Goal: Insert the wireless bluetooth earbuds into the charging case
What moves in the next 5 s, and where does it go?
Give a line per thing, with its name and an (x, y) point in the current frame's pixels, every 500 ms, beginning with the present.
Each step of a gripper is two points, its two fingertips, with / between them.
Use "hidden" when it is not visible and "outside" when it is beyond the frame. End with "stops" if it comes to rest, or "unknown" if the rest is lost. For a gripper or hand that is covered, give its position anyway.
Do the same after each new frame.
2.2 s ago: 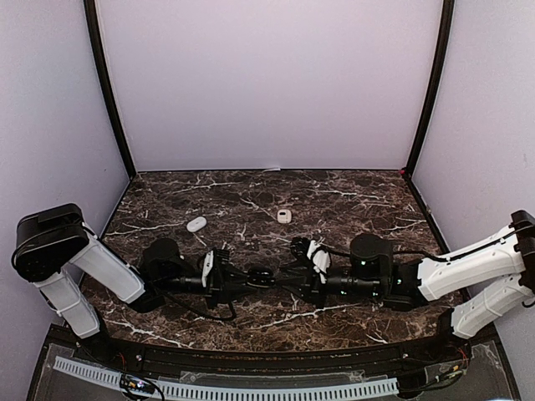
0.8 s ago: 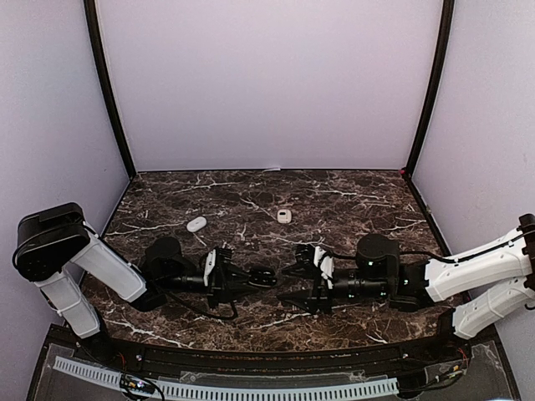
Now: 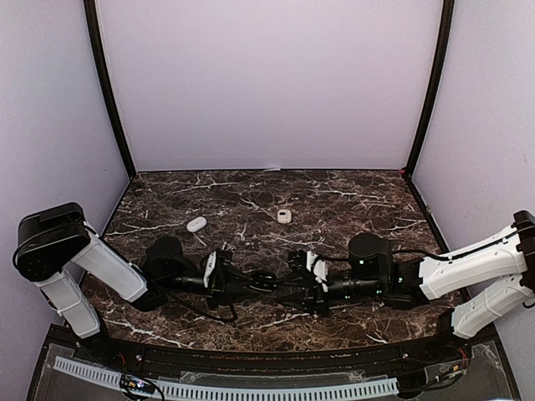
black earbud charging case: (263, 281) (263, 282) (262, 282) (262, 278) (261, 268) stops
left gripper: (260, 280)/(258, 292) (260, 281)/(258, 293) (260, 280)/(258, 292) (259, 276)/(258, 288) (258, 268)/(258, 281) stops
right gripper: (277, 282)/(276, 299) (275, 285)/(274, 295) (273, 287)/(274, 292) (271, 283)/(272, 288) (268, 274)/(269, 279) (266, 273)/(267, 279) (275, 272)/(275, 277) (272, 273)/(272, 279) stops

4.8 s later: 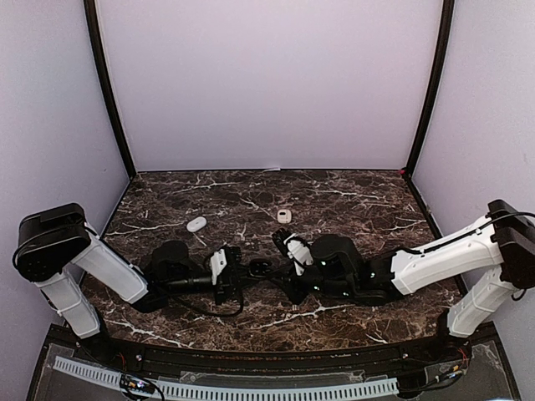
black earbud charging case: (260, 268) (262, 271) (265, 274) (267, 279) (267, 285) (260, 277) (239, 248) (218, 219) (228, 218) (239, 226) (243, 229)
left gripper: (258, 267)/(258, 280) (261, 268)/(261, 282) (263, 270)/(263, 285) (265, 275)/(264, 290) (265, 281)/(263, 295) (258, 272)/(256, 285) (238, 244)/(237, 255) (218, 215)/(218, 225) (229, 214)/(229, 223) (240, 222)/(239, 231) (236, 219)/(234, 228)
right gripper: (267, 272)/(267, 278) (271, 275)/(271, 284) (277, 270)/(278, 276) (282, 263)/(284, 269) (273, 270)/(276, 275) (272, 266)/(277, 273) (288, 245)/(294, 260) (303, 224)/(312, 246) (312, 229)/(322, 255) (312, 233)/(324, 261) (311, 233)/(324, 261)

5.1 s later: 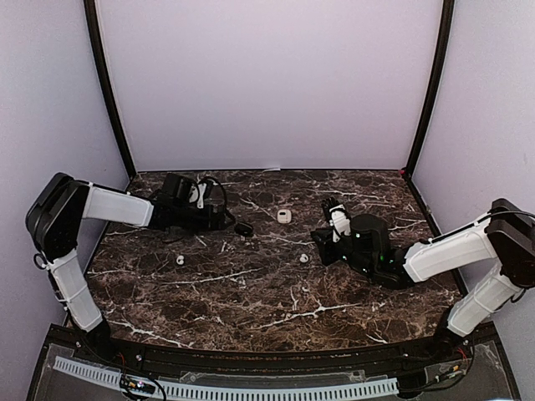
white oval charging case: hidden hidden hidden hidden hidden (190, 228) (185, 233) (180, 238) (180, 241) (200, 252) hidden
left gripper: (233, 216)/(232, 226) (210, 217)/(208, 231) (211, 219)/(207, 230) (209, 223)/(182, 238) (206, 222)/(182, 238) (200, 225)/(181, 235) (195, 229)/(176, 238) (190, 233)/(171, 240) (190, 235)/(170, 242) (210, 248)/(188, 252) (237, 267)/(216, 271)

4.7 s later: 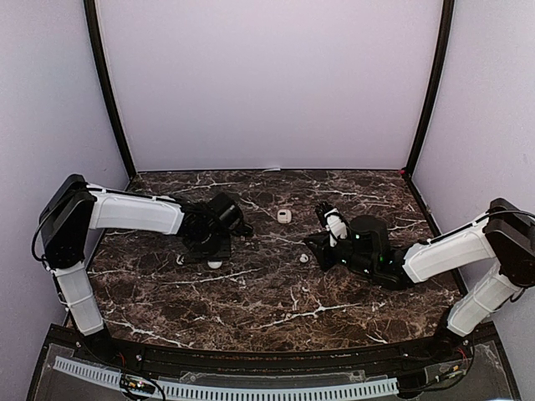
white oval charging case: (215, 261) hidden (262, 286) (259, 294) (258, 294) (258, 294) (258, 294) (258, 292) (258, 289) (258, 287) (258, 285)
left gripper: (226, 258)/(203, 261) (247, 274)/(228, 281) (266, 286)/(250, 295) (269, 296)/(252, 306) (263, 271)/(248, 286) (252, 302)/(254, 316) (252, 298)/(253, 310) (254, 293)/(253, 307) (256, 289)/(253, 304) (258, 284)/(254, 301) (260, 279)/(254, 298)
right gripper: (303, 240)/(322, 267) (303, 240)/(322, 267) (303, 240)/(322, 267) (305, 239)/(322, 267) (297, 244)/(293, 253) (272, 264)/(271, 271) (264, 274)/(263, 282) (267, 272)/(265, 280) (270, 270)/(268, 277) (272, 267)/(271, 275) (275, 264)/(274, 272)

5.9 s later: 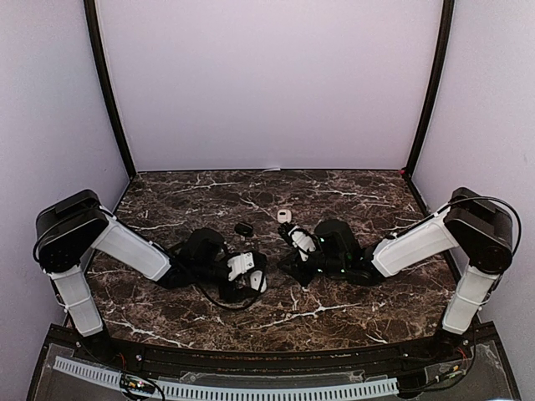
white oval charging case: (258, 281) (259, 278) (267, 290) (282, 319) stops
left gripper: (263, 272)/(255, 292) (260, 267)/(255, 290) (257, 270)/(253, 294) (254, 285)/(250, 307) (250, 292)/(251, 323) (241, 287)/(248, 321) (251, 291)/(253, 326) (264, 297)/(260, 334) (275, 300)/(268, 336) (285, 304)/(275, 338) (290, 306)/(279, 337)
right gripper: (280, 260)/(279, 267) (291, 240)/(286, 254) (291, 236)/(287, 259) (280, 256)/(283, 287) (292, 267)/(289, 293) (297, 295)/(288, 308) (301, 307)/(292, 319) (308, 312)/(299, 326) stops

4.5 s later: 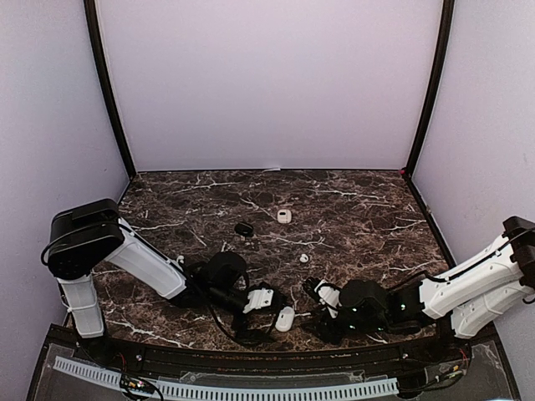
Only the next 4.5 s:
white oval charging case: (284, 318) (284, 318) (285, 321) (281, 322) (273, 320) (267, 320) stops
left gripper: (285, 304)/(275, 338) (290, 306)/(279, 337) (292, 309)/(280, 336) (287, 311)/(275, 336) (279, 307)/(267, 333) (273, 307)/(261, 334) stops
right gripper: (309, 314)/(301, 327) (311, 315)/(302, 327) (310, 315)/(302, 326) (310, 301)/(304, 316) (303, 294)/(300, 317) (286, 297)/(288, 325) (273, 299)/(278, 327) (272, 302)/(276, 324) (271, 305)/(275, 322) (271, 306)/(275, 319)

